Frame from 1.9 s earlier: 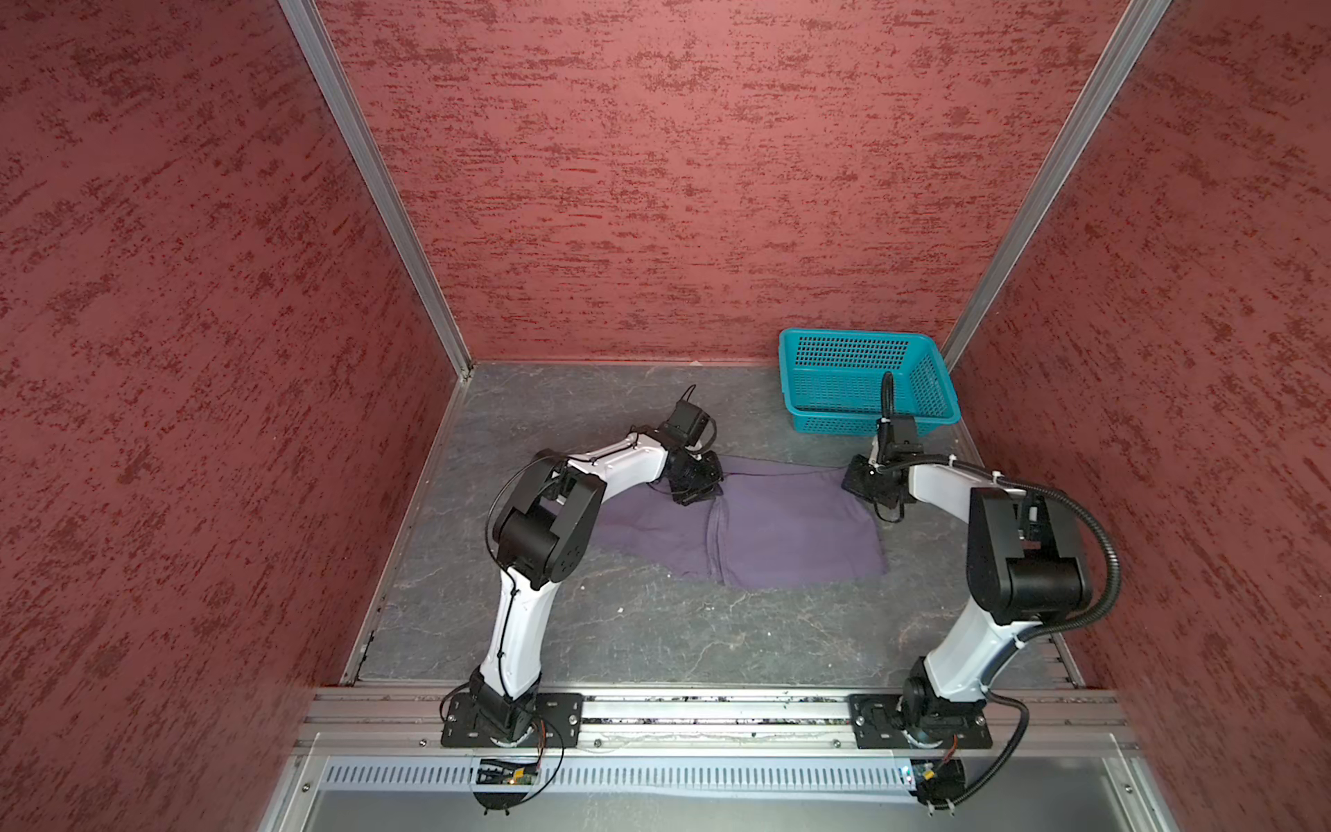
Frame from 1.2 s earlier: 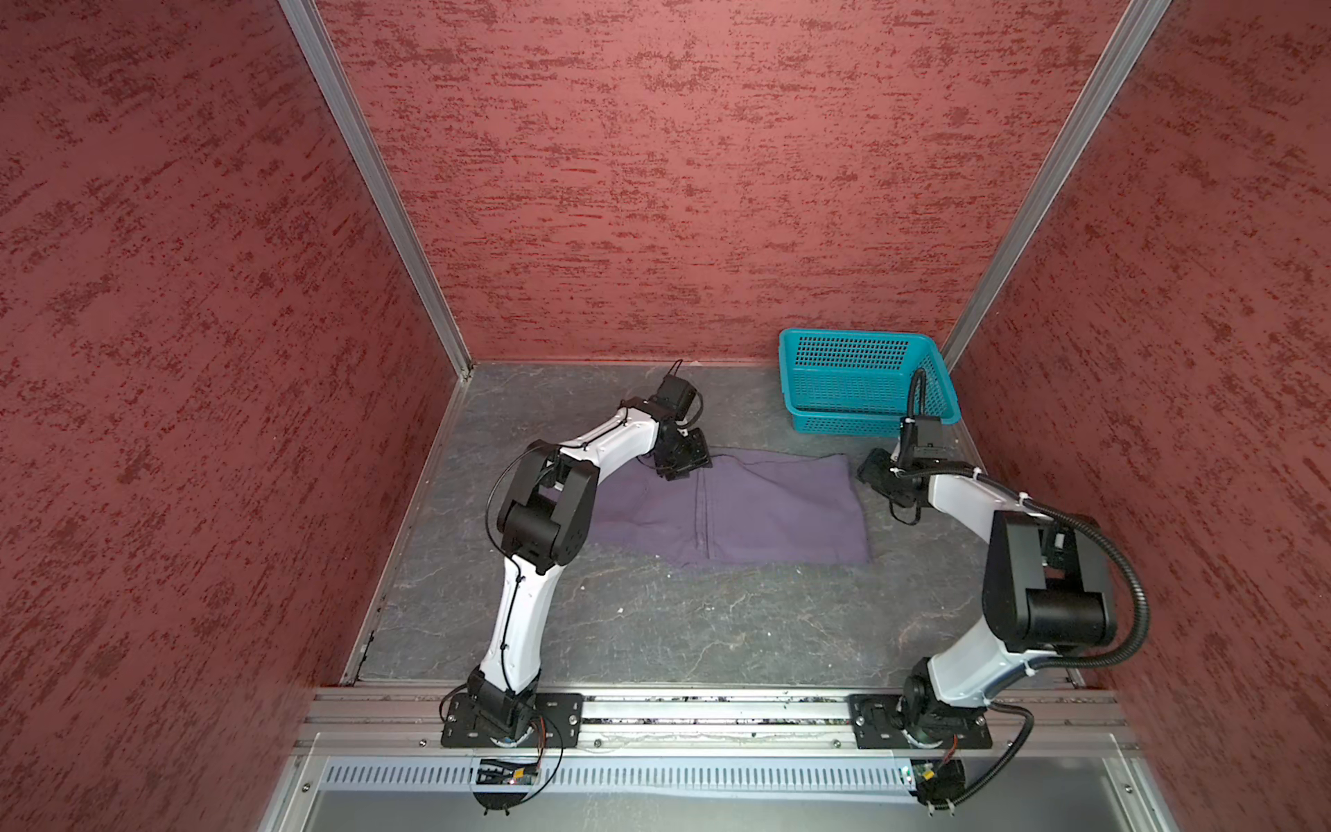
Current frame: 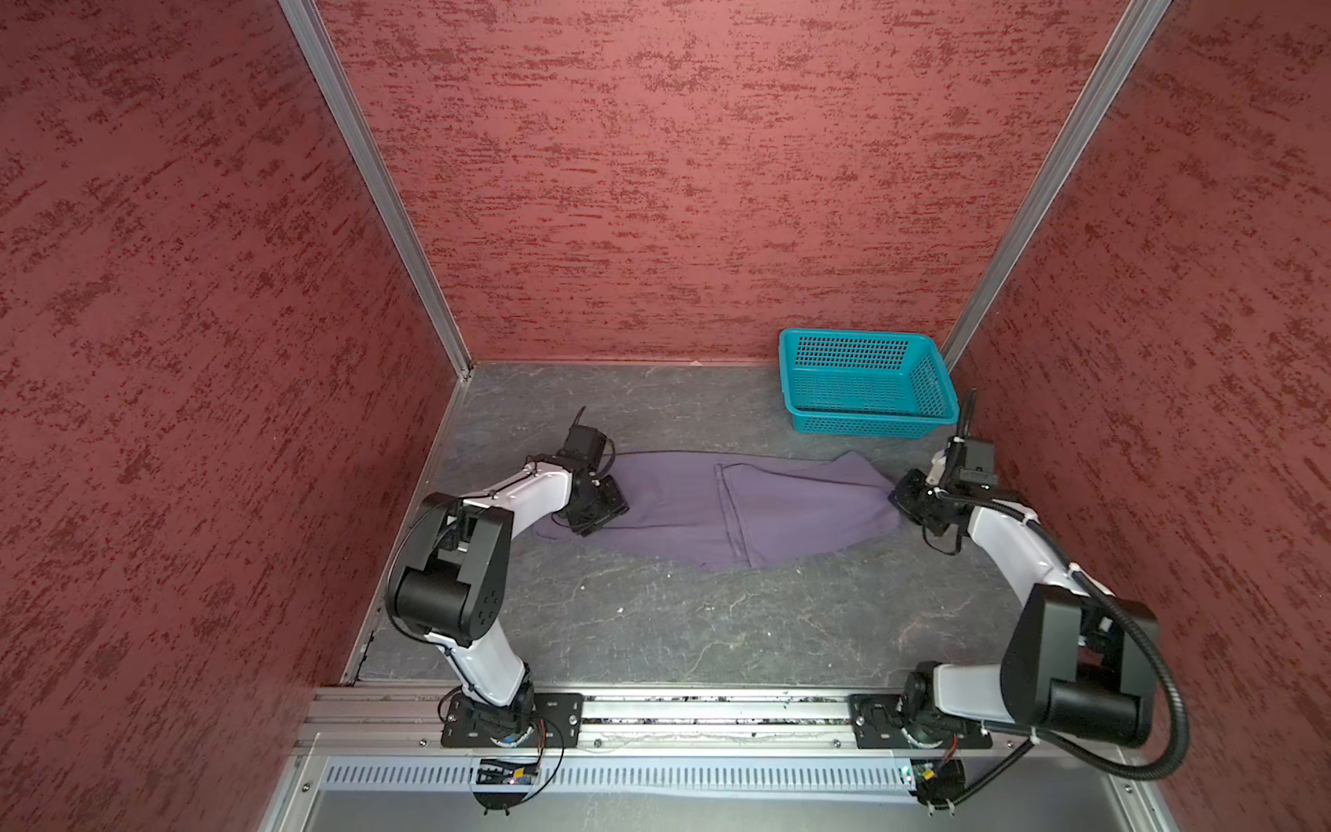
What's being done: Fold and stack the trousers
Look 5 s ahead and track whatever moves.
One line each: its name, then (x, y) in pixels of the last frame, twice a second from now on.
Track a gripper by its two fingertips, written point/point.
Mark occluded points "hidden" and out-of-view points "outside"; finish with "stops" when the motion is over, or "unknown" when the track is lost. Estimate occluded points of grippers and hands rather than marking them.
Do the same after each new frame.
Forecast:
purple trousers: (728, 505) (751, 516) (757, 518) (757, 518) (757, 519) (757, 522) (757, 522) (757, 522) (757, 522) (757, 520) (744, 515)
robot's left gripper: (603, 526)/(625, 512) (631, 517)/(653, 503) (586, 539)/(608, 522) (588, 538)/(609, 521) (587, 538)/(607, 521) (589, 537)/(609, 521) (590, 526)/(611, 510) (579, 505)/(602, 488) (580, 514)/(602, 496) stops
robot's right gripper: (896, 499)/(897, 500) (900, 502)/(920, 519) (903, 483)/(924, 502) (871, 463)/(893, 476) (892, 477)/(893, 477) (910, 470)/(927, 484) (905, 506)/(928, 525) (905, 513)/(931, 536) (913, 518)/(947, 548) (909, 522)/(910, 523) (914, 477)/(915, 478)

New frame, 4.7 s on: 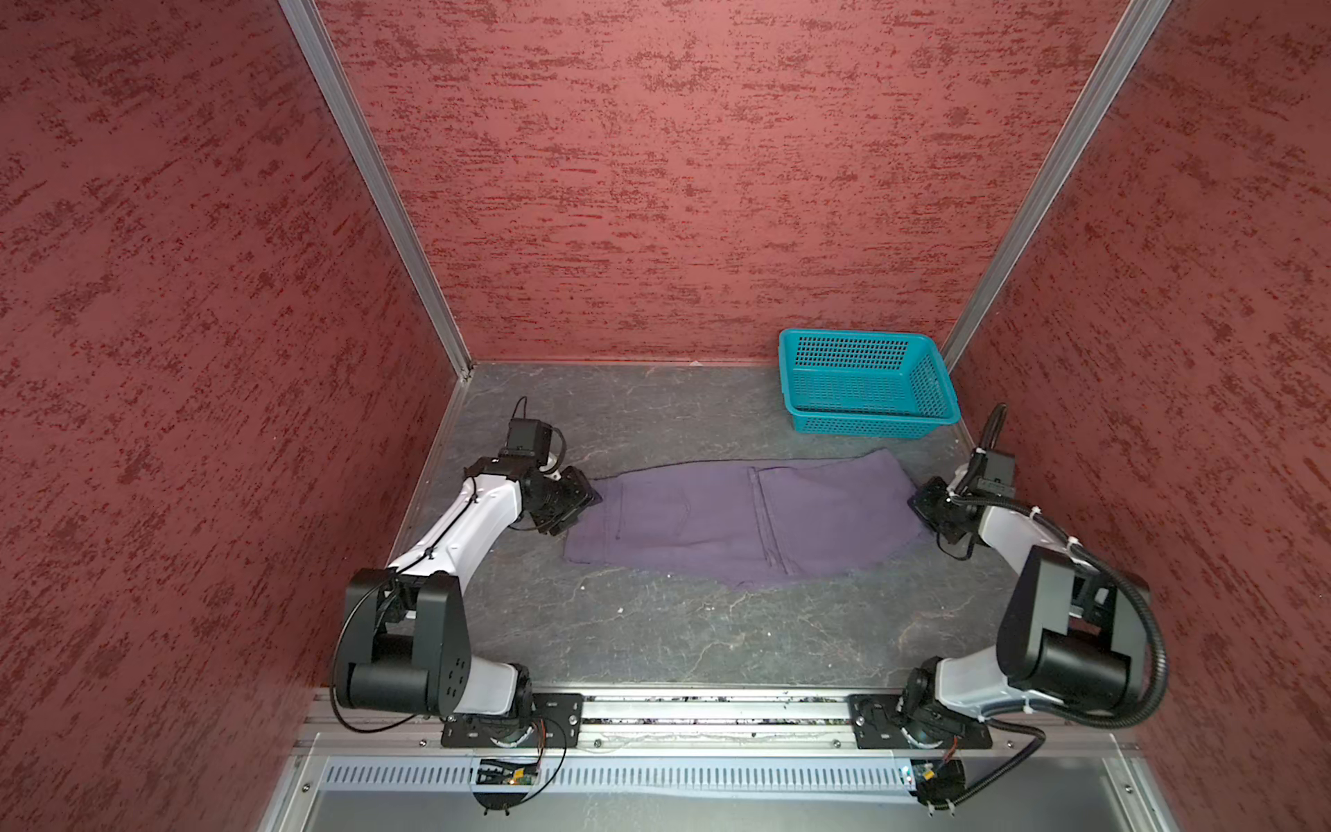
purple trousers: (757, 518) (735, 513) (711, 513) (686, 522) (674, 526) (665, 527) stops
robot's left gripper: (579, 518)/(600, 500) (573, 513)/(594, 494) (551, 512)/(570, 491) (537, 527)/(556, 504) (542, 546)/(562, 520) (552, 538)/(573, 511) (578, 528)/(601, 508) (592, 537)/(597, 534) (590, 524)/(591, 523) (532, 586)/(551, 564) (563, 550)/(595, 528)
robot's right gripper: (914, 504)/(915, 505) (888, 456)/(889, 457) (772, 426)/(773, 427) (682, 469)/(683, 469) (622, 472)/(628, 471) (609, 499)/(630, 491) (689, 510)/(707, 506) (706, 534)/(732, 528) (728, 533)/(754, 530) (733, 534)/(760, 532) (724, 527)/(751, 525)

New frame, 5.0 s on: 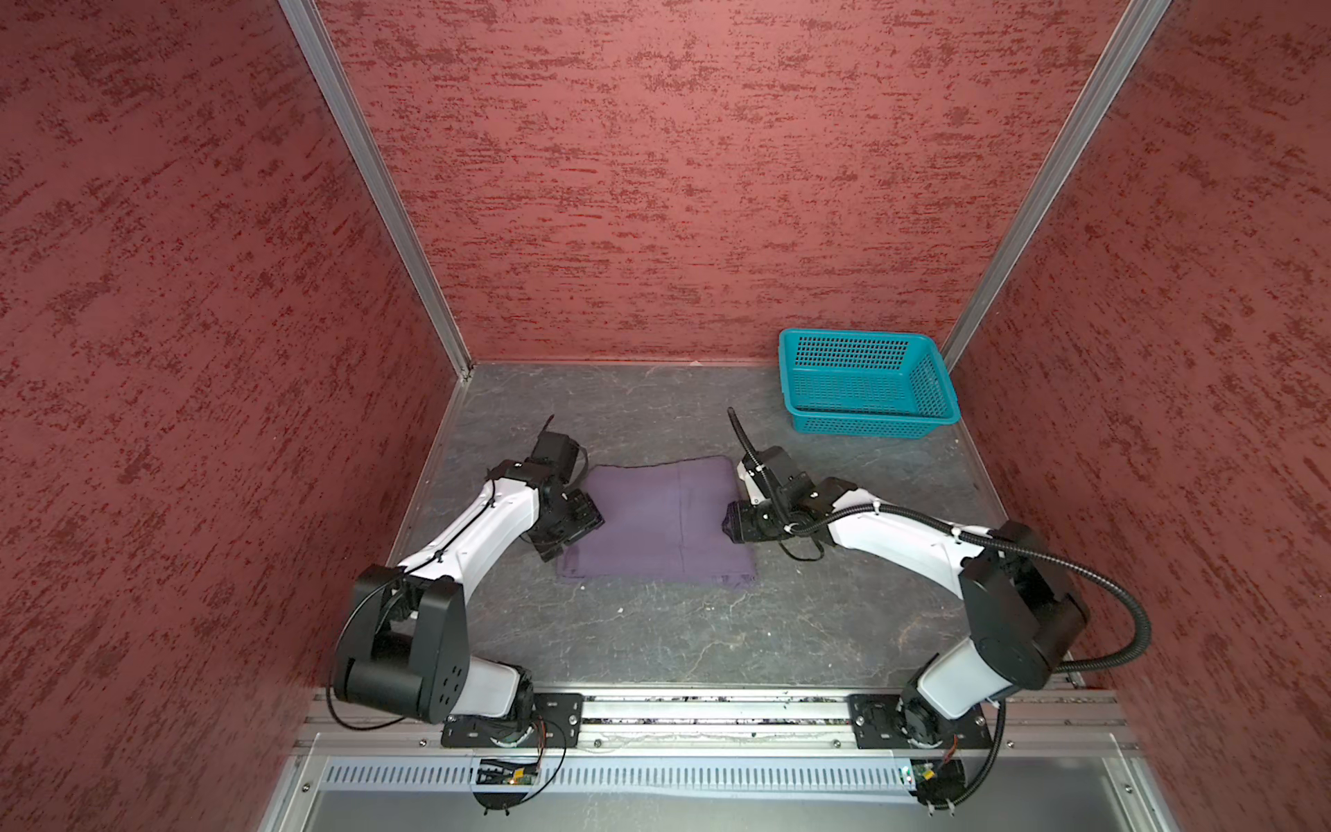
purple trousers: (657, 522) (657, 522) (650, 523) (638, 527) (638, 528) (640, 525) (632, 521) stops
robot's left gripper: (563, 550)/(595, 528) (590, 540)/(595, 537) (592, 496)/(593, 495) (538, 570)/(562, 545) (594, 549)/(604, 543) (582, 567)/(593, 554) (578, 490)/(590, 475) (579, 491)/(587, 483) (570, 472)/(585, 458) (579, 533)/(609, 519) (565, 569)/(590, 549)
robot's right gripper: (724, 527)/(751, 525) (724, 527)/(751, 525) (726, 523)/(753, 521) (726, 523)/(751, 521) (706, 529)/(706, 529) (709, 556)/(709, 556) (707, 526)/(707, 526) (697, 568)/(697, 568) (688, 546)/(688, 546) (703, 503)/(720, 499) (701, 538)/(712, 537)

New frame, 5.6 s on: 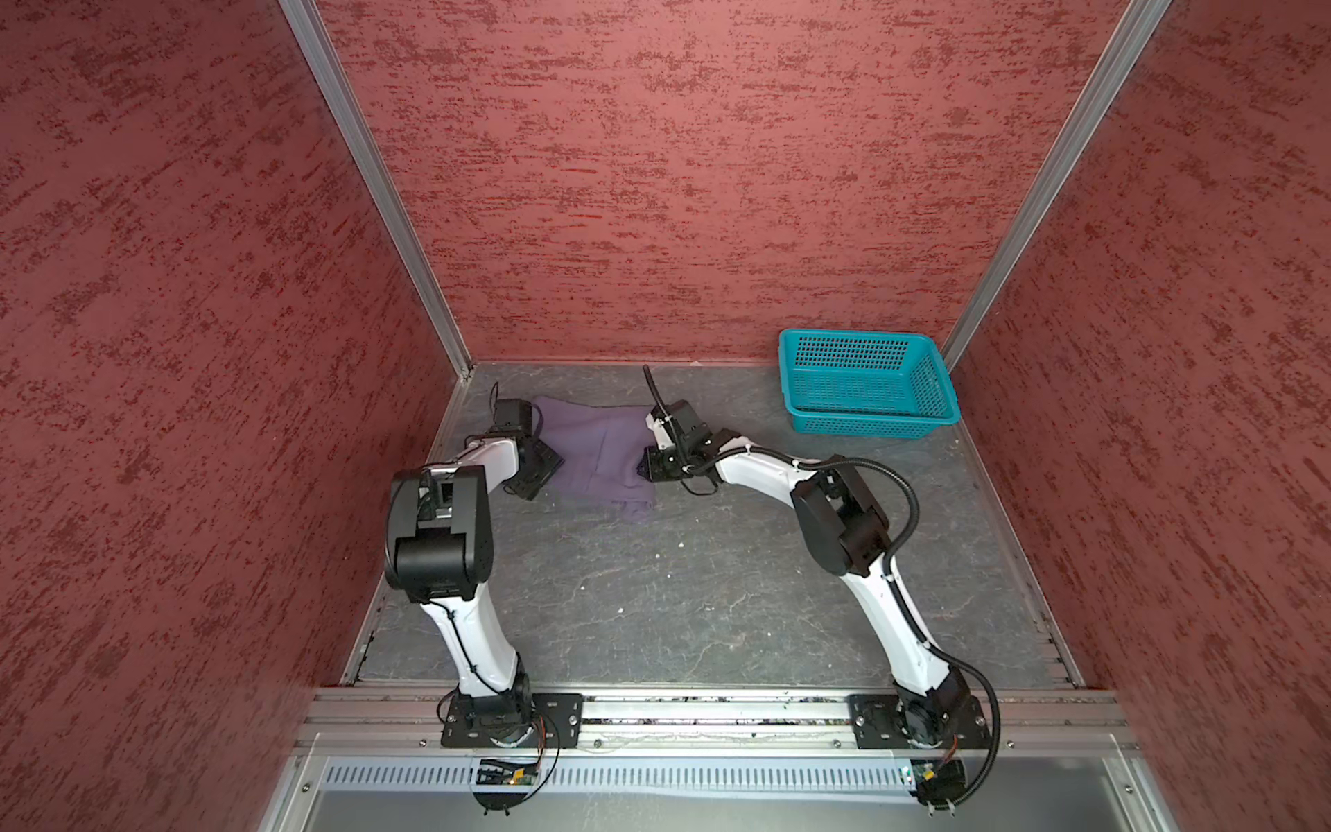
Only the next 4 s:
purple trousers: (589, 456) (580, 420) (577, 417) (576, 416) (571, 414) (558, 412) stops
robot's left gripper: (539, 486)/(556, 465) (537, 452)/(551, 434) (552, 445)/(569, 426) (612, 445)/(638, 430) (605, 441)/(624, 426) (577, 437)/(594, 420) (558, 428)/(596, 397) (516, 456)/(561, 427) (502, 490)/(553, 472)
robot's right gripper: (643, 466)/(652, 466) (638, 423)/(648, 424) (660, 380)/(672, 381) (733, 400)/(753, 398) (763, 405)/(780, 404) (762, 416)/(777, 417) (792, 412)/(835, 417) (880, 473)/(937, 491) (870, 506)/(925, 516)

